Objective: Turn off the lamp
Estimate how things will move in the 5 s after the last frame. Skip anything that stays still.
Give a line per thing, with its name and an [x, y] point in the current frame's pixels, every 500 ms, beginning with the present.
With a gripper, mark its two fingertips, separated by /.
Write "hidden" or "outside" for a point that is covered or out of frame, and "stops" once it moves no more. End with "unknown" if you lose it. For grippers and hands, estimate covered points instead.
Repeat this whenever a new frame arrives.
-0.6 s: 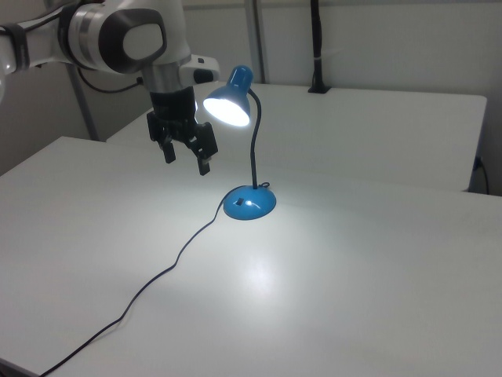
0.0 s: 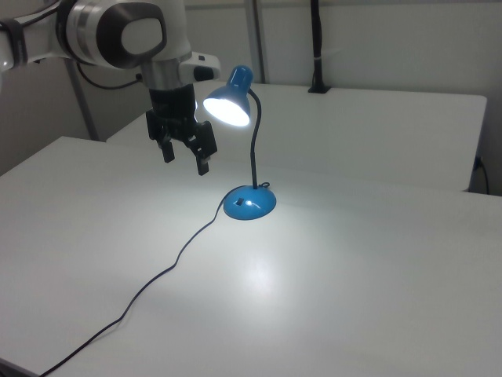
gripper: [204, 172]/[173, 161] [199, 175]/[178, 169] [204, 176]/[203, 176] [236, 190]/[236, 190] [247, 196]/[247, 196] [237, 199]/[237, 199] [241, 198]/[240, 198] [241, 202]/[240, 202] [239, 203]/[239, 203] [237, 206]/[237, 206] [218, 217]/[216, 217]

